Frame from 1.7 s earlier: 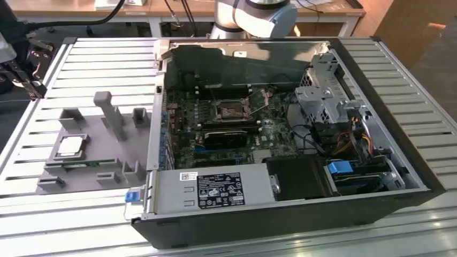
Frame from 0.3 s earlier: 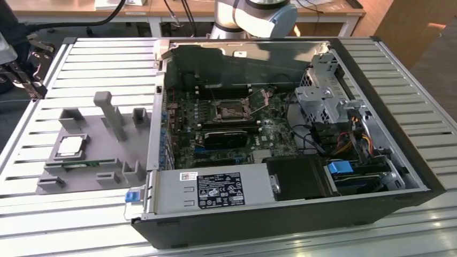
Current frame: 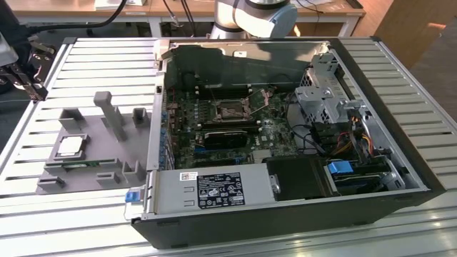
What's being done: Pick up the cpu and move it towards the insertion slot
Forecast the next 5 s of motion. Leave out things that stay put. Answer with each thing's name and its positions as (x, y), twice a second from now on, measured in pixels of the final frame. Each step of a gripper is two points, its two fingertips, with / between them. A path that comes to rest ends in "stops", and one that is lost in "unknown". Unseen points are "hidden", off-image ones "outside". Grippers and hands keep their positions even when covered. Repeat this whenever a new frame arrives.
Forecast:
gripper: (51, 110)/(51, 110) (52, 112)/(52, 112) (53, 114)/(53, 114) (54, 116)/(54, 116) (56, 119)/(56, 119) (57, 121)/(57, 121) (57, 123)/(57, 123) (57, 125)/(56, 125) (57, 127)/(57, 127) (59, 130)/(59, 130) (61, 133)/(61, 133)

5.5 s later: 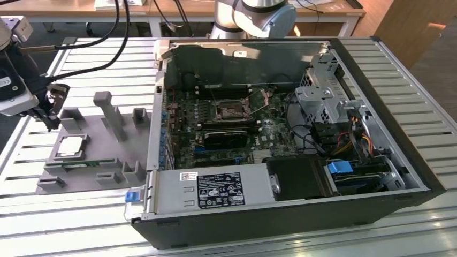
gripper: (62, 135)/(62, 135) (63, 137)/(63, 137) (65, 140)/(65, 140) (67, 142)/(67, 142) (69, 144)/(68, 144) (70, 146)/(70, 146) (72, 148)/(71, 148) (73, 148)/(73, 148) stops

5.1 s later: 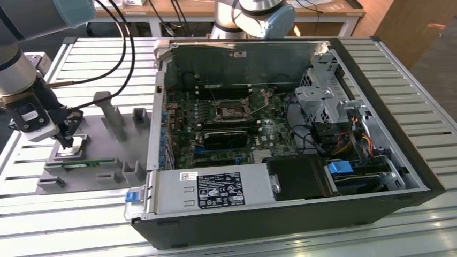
gripper: (73, 151)/(73, 151) (75, 151)/(72, 152) (79, 151)/(67, 152) (83, 150)/(63, 152) stops

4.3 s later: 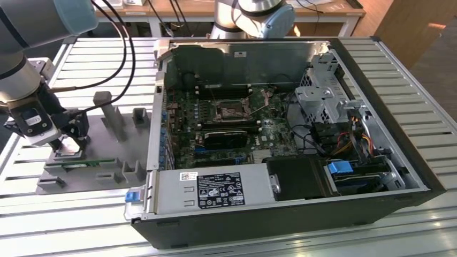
square silver CPU: (70, 146) (70, 146) (70, 146) (70, 146) (70, 146) (69, 146) (69, 145) (66, 142) (62, 138) (59, 135) (56, 131)
gripper: (85, 152)/(63, 154) (85, 152)/(63, 154) (85, 153)/(64, 154) (86, 153)/(64, 154) (85, 153)/(65, 155) (85, 153)/(65, 155) (84, 152)/(64, 153) (82, 150)/(62, 152) (80, 147)/(60, 149) (78, 144)/(57, 145) (75, 140)/(53, 141)

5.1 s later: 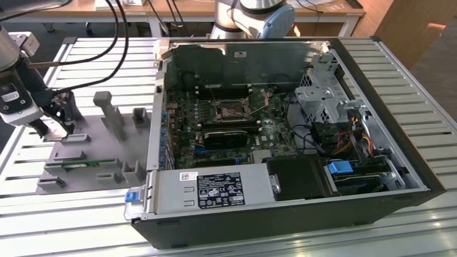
square silver CPU: (56, 131) (50, 125) (45, 119) (39, 112) (32, 104) (24, 97) (17, 88) (10, 80) (4, 73) (1, 70) (1, 69)
gripper: (74, 139)/(52, 140) (70, 133)/(48, 135) (66, 127)/(43, 129) (61, 121)/(37, 122) (56, 114)/(32, 116) (51, 107)/(26, 108) (46, 100)/(19, 101) (41, 93)/(14, 94) (36, 87)/(8, 88) stops

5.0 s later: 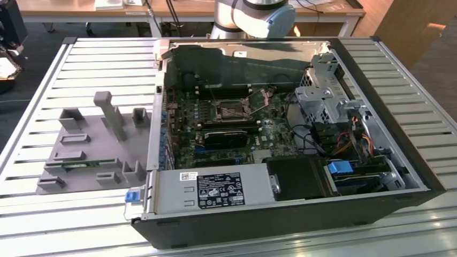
square silver CPU: (1, 69) (8, 69) (14, 69) (25, 68) (36, 68) (47, 68) (60, 67) (72, 67) (85, 66) (97, 66) (110, 65)
gripper: (36, 84)/(8, 86) (41, 84)/(13, 85) (49, 84)/(21, 85) (58, 83)/(30, 85) (67, 83)/(40, 84) (78, 82)/(51, 84) (89, 82)/(62, 83) (100, 82)/(73, 83) (110, 81)/(84, 82) (122, 81)/(95, 82) (133, 80)/(107, 81)

